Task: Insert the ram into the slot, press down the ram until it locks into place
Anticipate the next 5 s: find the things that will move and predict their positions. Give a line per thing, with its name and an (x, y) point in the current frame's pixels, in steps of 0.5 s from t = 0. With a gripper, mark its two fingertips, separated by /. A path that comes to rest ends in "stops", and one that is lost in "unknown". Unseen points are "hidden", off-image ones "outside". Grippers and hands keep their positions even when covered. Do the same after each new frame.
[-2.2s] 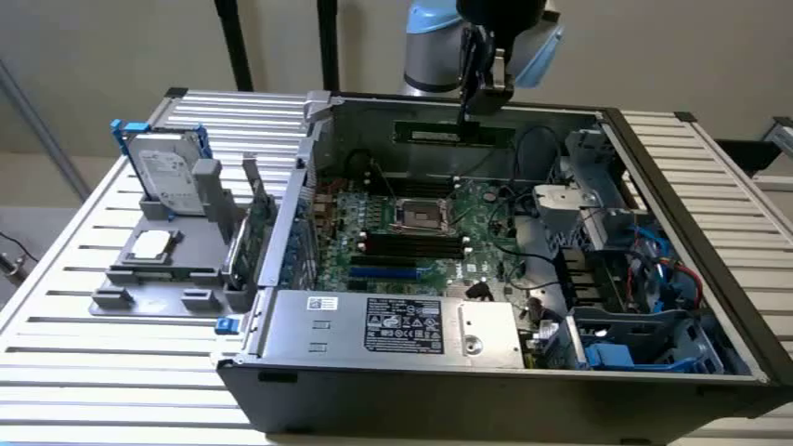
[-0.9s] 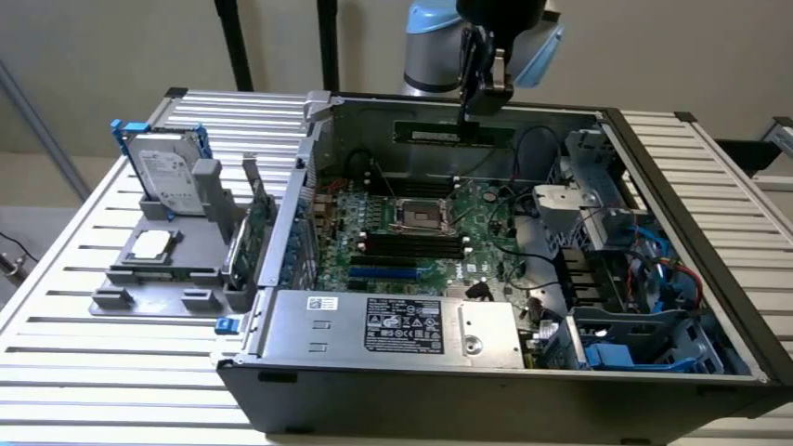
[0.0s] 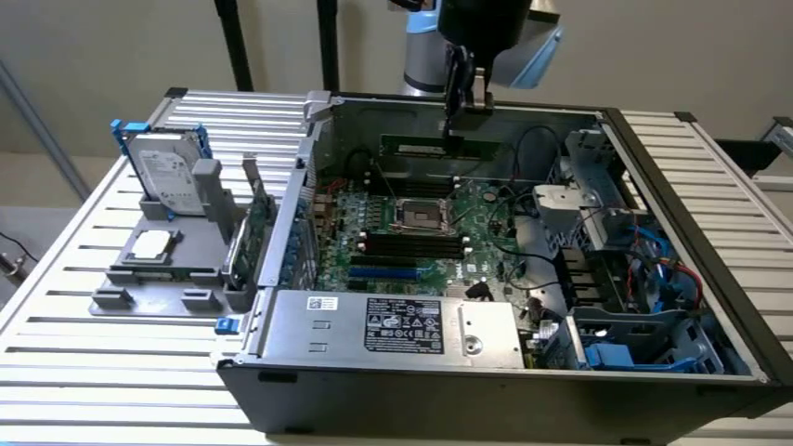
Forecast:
green RAM stick: (440, 147) (432, 156) (425, 164) (418, 171) (415, 179) (417, 186) (419, 193) (422, 201) (424, 208) (424, 213) (422, 220)
gripper: (453, 141)/(453, 143) (445, 149)/(446, 150) (438, 156)/(439, 158) (432, 164)/(432, 165) (428, 171)/(428, 172) (428, 179)/(428, 180) (432, 186)/(432, 188) (435, 194)/(435, 196) (436, 201)/(436, 203) (434, 207)/(435, 208) (433, 212)/(433, 213)

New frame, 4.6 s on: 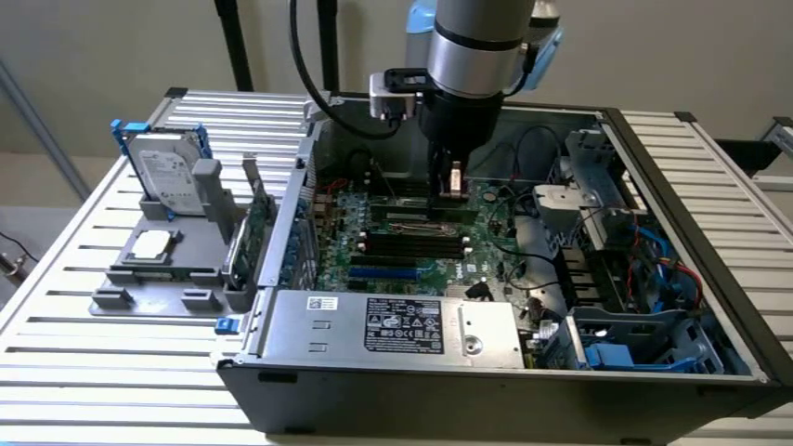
green RAM stick: (424, 214) (422, 221) (420, 227) (419, 230) (418, 233) (417, 236) stops
gripper: (434, 208)/(434, 209) (433, 213)/(433, 214) (431, 218)/(431, 219) (429, 223)/(430, 224) (428, 228)/(428, 229) (426, 232)/(427, 233) stops

